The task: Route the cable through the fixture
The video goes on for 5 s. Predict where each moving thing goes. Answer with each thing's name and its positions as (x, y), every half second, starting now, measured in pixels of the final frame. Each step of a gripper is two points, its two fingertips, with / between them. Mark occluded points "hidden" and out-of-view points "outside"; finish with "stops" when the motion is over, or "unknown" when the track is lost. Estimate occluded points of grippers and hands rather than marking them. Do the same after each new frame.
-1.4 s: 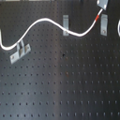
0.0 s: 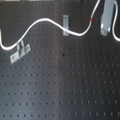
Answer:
robot gripper: (109, 1)/(110, 0) (107, 7)/(108, 6) (105, 14)/(106, 12) (104, 13)/(105, 11) (103, 13)/(105, 11) (103, 13)/(105, 11) (102, 14)/(104, 12) (102, 14)/(103, 12) (101, 15)/(103, 13) (99, 15)/(101, 13) (97, 16)/(100, 14)

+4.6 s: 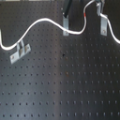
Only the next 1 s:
robot gripper: (99, 15)/(101, 13) (96, 17)/(99, 15) (91, 19)/(93, 17)

